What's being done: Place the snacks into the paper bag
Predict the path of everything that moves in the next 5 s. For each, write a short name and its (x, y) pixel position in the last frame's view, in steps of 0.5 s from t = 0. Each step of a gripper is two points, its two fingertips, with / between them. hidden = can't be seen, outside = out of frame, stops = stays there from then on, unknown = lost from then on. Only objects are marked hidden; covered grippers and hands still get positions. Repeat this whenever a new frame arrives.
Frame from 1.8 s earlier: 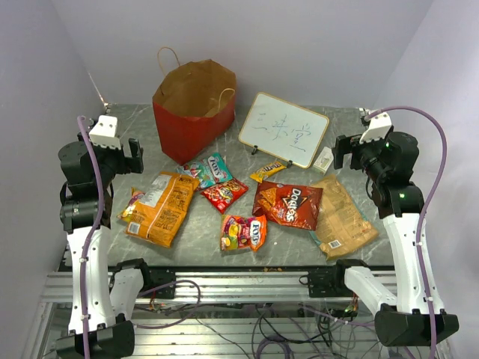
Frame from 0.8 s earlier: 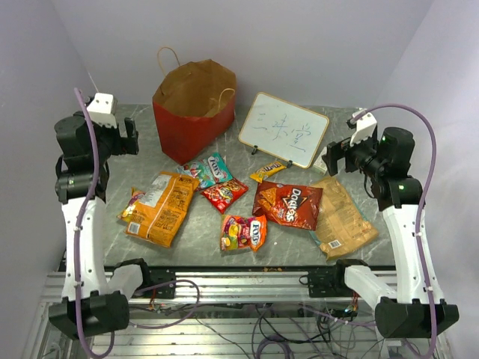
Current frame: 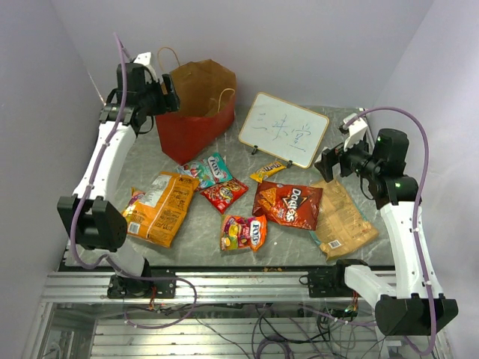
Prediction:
red paper bag: (194, 111) (194, 111) (191, 115) (186, 119) (181, 121) (177, 124) stops
gold and teal chip bag: (341, 218) (341, 218) (341, 218) (341, 218) (341, 218) (341, 218) (341, 218) (341, 218) (339, 217) (338, 215) (346, 195)
robot's left gripper: (157, 105)/(179, 101) (165, 117)/(178, 112) (168, 117)/(168, 117) (147, 123)/(147, 123) (140, 122)/(140, 122) (130, 124)/(130, 124) (115, 124)/(142, 122) (115, 116)/(143, 119) (130, 126)/(155, 131) (134, 130)/(158, 135) (146, 130)/(168, 138)
robot's right gripper: (315, 163)/(340, 148) (314, 169)/(337, 155) (313, 172)/(337, 158) (312, 173)/(334, 158) (311, 181)/(331, 165) (314, 190)/(333, 175) (330, 200)/(348, 189) (339, 209)/(355, 202) (337, 209)/(347, 202) (340, 203)/(341, 202) (353, 180)/(354, 180)

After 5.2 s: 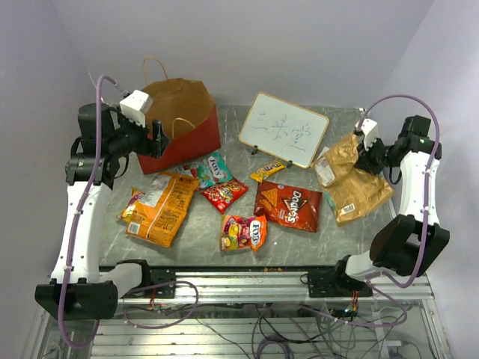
gold and teal chip bag: (352, 179) (304, 168) (266, 169) (241, 181) (236, 187) (235, 187) (231, 178) (224, 140) (211, 96) (191, 76) (174, 79)
robot's left gripper: (150, 130)/(170, 139) (163, 131)/(180, 146) (190, 123)/(202, 140) (215, 135)/(222, 156) (219, 159)/(221, 175) (220, 176)/(220, 176) (219, 168)/(219, 168) (212, 139)/(212, 139) (192, 96)/(192, 96) (162, 70)/(162, 70) (154, 71)/(154, 71)
robot's right gripper: (354, 166)/(355, 165) (308, 153)/(309, 152) (265, 151)/(265, 149) (238, 167)/(238, 166) (234, 170)/(234, 168) (233, 170)/(233, 169) (239, 181)/(237, 152) (274, 148)/(279, 115) (284, 162)/(291, 132) (286, 172)/(294, 146) (286, 173)/(295, 147)

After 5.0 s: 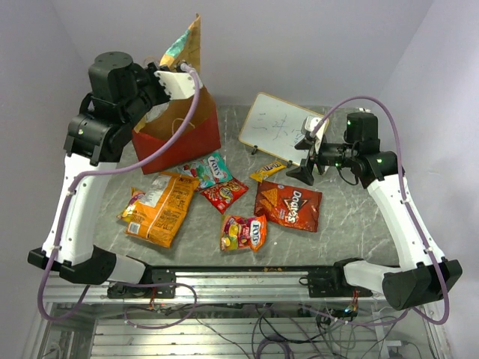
gold and teal chip bag: (174, 79) (173, 87) (174, 91) (175, 95) (177, 101) (178, 108) (177, 117) (177, 119) (174, 121) stops
robot's left gripper: (154, 71)/(154, 71) (145, 71)/(145, 71) (155, 73)/(155, 73) (158, 76)/(158, 76) (166, 86)/(166, 86) (166, 107)/(166, 107) (166, 110)/(166, 110) (165, 114)/(165, 114) (162, 116)/(162, 116) (163, 117)/(163, 119) (158, 116)/(159, 120)

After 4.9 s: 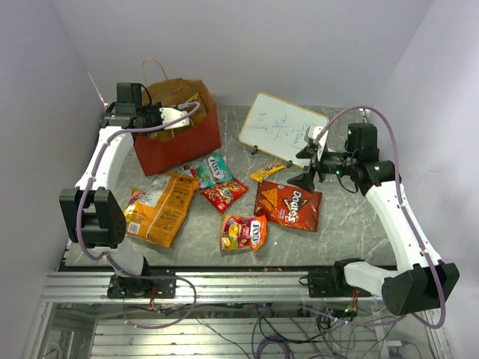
red Doritos bag: (288, 206) (288, 206) (288, 206) (288, 206) (288, 206) (287, 205) (277, 195) (265, 187) (254, 178) (251, 177) (258, 177)
robot's left gripper: (159, 118)/(160, 121) (155, 111)/(156, 117) (134, 88)/(144, 100) (123, 112)/(146, 129) (126, 130)/(150, 149) (139, 135)/(161, 155) (160, 137)/(177, 159) (188, 138)/(199, 161) (206, 143)/(219, 162) (221, 157)/(233, 174) (239, 167)/(250, 186)
robot's right gripper: (288, 180)/(296, 156) (288, 182)/(296, 158) (293, 196)/(302, 176) (295, 225)/(301, 202) (304, 240)/(309, 216) (304, 226)/(308, 211) (297, 202)/(298, 201) (277, 171)/(278, 170) (262, 164)/(263, 163) stops

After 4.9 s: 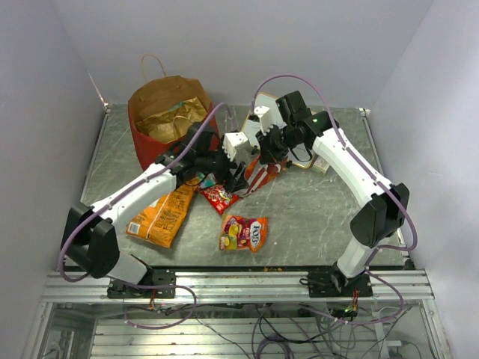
red Doritos bag: (258, 177) (259, 177) (262, 177) (265, 177) (262, 168) (257, 133) (240, 98) (193, 72) (168, 81) (170, 90) (170, 94)
robot's left gripper: (238, 167)/(249, 186) (249, 166)/(255, 178) (250, 169)/(255, 181) (253, 176)/(253, 176) (248, 168)/(248, 168) (242, 131)/(242, 131) (226, 83)/(226, 83) (168, 69)/(168, 69) (152, 81)/(152, 81) (159, 89)/(159, 89) (158, 91)/(158, 91)
robot's right gripper: (261, 162)/(262, 162) (264, 165)/(264, 164) (265, 167)/(266, 166) (266, 168)/(268, 166) (271, 168)/(277, 156) (280, 163)/(286, 139) (294, 168)/(304, 145) (293, 181)/(303, 162) (293, 195)/(303, 178) (293, 204)/(303, 188) (293, 204)/(303, 188)

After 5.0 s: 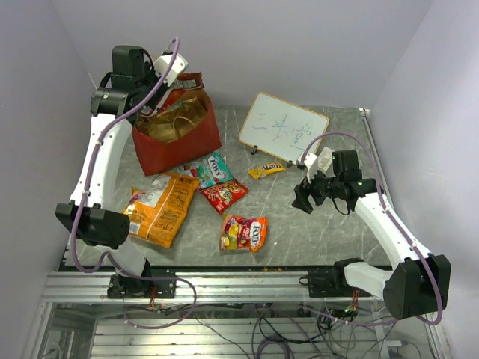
red Doritos bag: (170, 93) (169, 93) (170, 108) (172, 121) (173, 124) hidden hidden hidden hidden hidden hidden
robot's left gripper: (158, 90)/(158, 90) (155, 89)/(155, 89) (156, 102)/(156, 102) (166, 119)/(166, 119) (173, 130)/(173, 130) (170, 127)/(174, 131) (147, 95)/(163, 109) (126, 132)/(152, 149) (138, 181)/(158, 201) (163, 197)/(176, 218) (178, 205)/(187, 227)
robot's right gripper: (293, 204)/(303, 188) (293, 204)/(303, 188) (293, 204)/(303, 189) (293, 206)/(303, 191) (293, 206)/(304, 191) (293, 206)/(304, 191) (293, 206)/(304, 191) (294, 204)/(307, 188) (301, 198)/(319, 182) (304, 195)/(324, 179) (305, 195)/(326, 180)

